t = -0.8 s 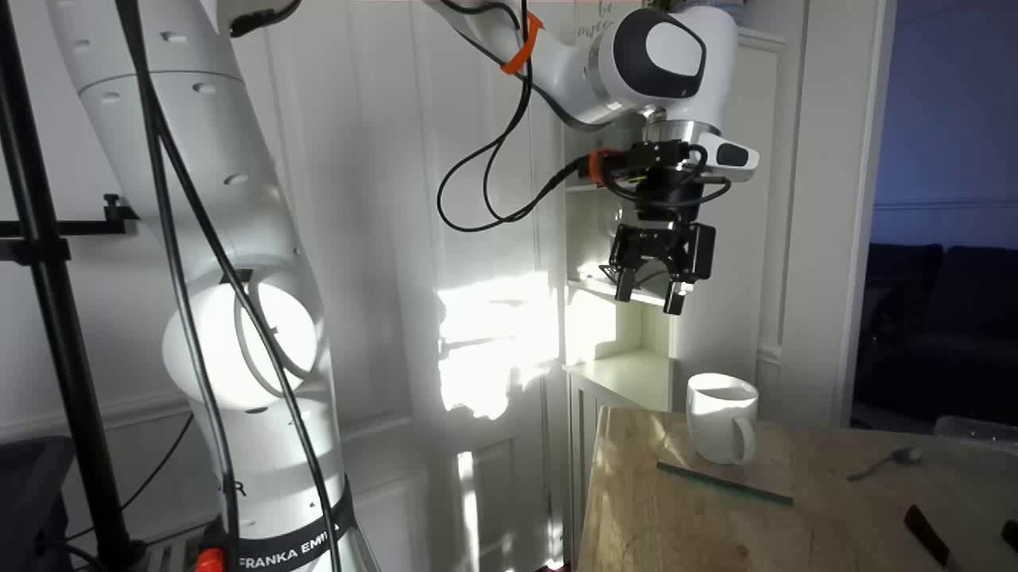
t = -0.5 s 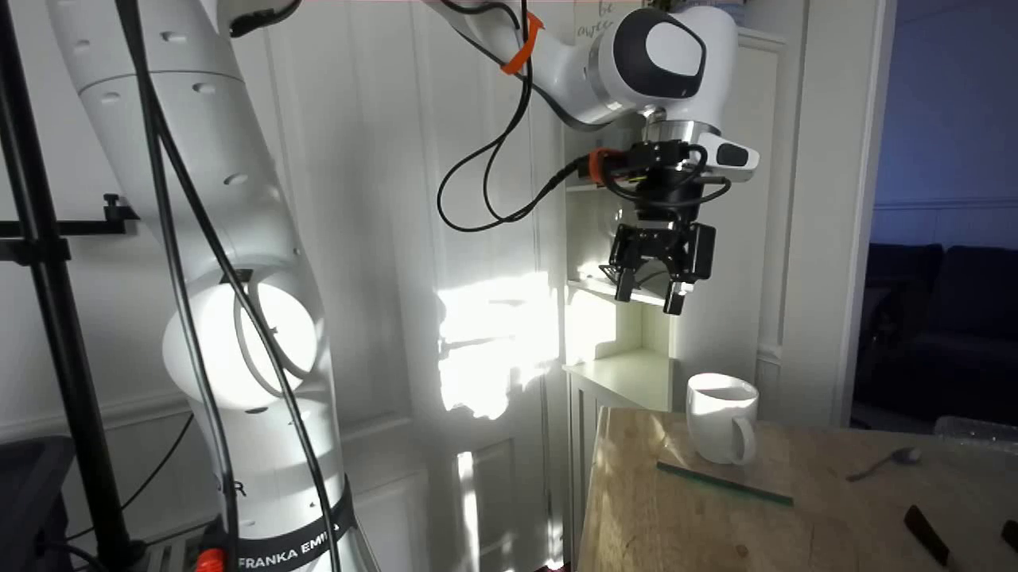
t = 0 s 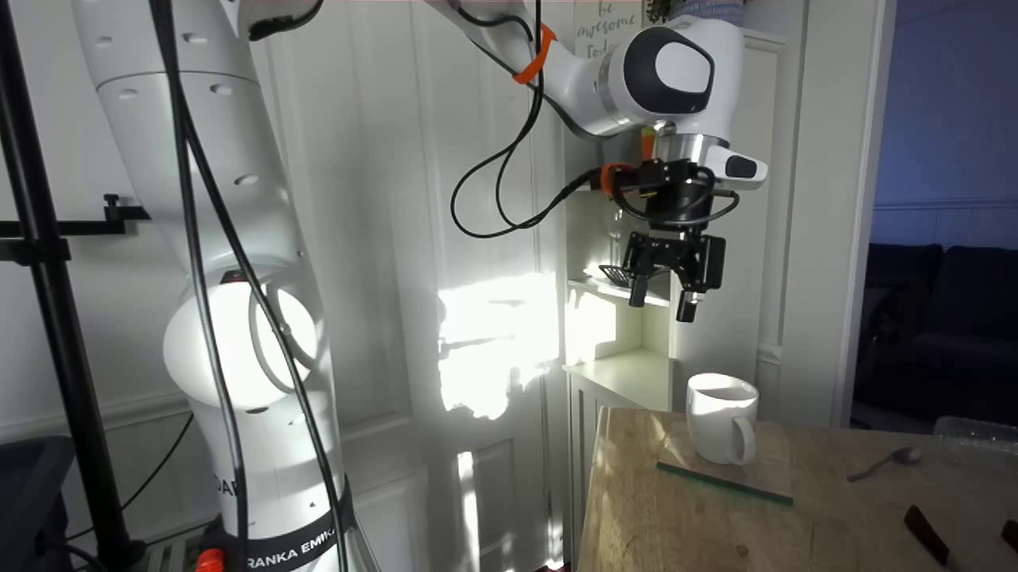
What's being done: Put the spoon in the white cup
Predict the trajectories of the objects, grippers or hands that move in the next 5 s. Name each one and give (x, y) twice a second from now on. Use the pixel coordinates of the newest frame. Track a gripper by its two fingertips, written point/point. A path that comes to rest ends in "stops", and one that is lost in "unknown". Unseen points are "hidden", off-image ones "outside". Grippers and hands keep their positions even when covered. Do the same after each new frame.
metal spoon: (886, 462) (886, 462) (886, 462) (886, 462) (886, 462) (886, 462) (886, 462) (886, 462) (884, 462) (884, 465) (869, 437)
gripper: (686, 322)/(641, 309) (748, 338)/(701, 323) (829, 367)/(772, 349) (885, 426)/(820, 402) (896, 440)/(831, 413) (889, 464)/(825, 434) (893, 472)/(832, 443) (887, 473)/(848, 454) (876, 470)/(858, 461) (871, 473)/(865, 470) (857, 448)/(851, 445)

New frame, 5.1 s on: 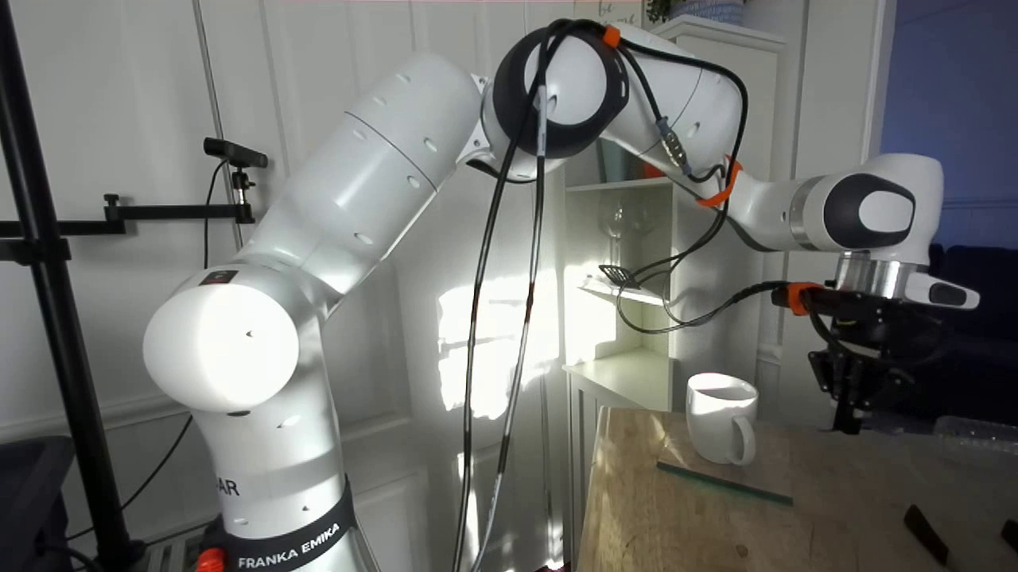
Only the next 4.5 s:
metal spoon: (864, 427) (796, 376) (758, 363) (734, 368) (711, 374) (709, 386) (715, 402) stops
gripper: (850, 435)/(844, 432) (794, 375)/(788, 373) (725, 331)/(720, 329) (697, 342)/(694, 339) (696, 362)/(694, 360) (703, 380)/(701, 377) (706, 387)/(703, 384) (711, 393)/(702, 385) (723, 387)/(704, 371) (789, 345)/(741, 322)

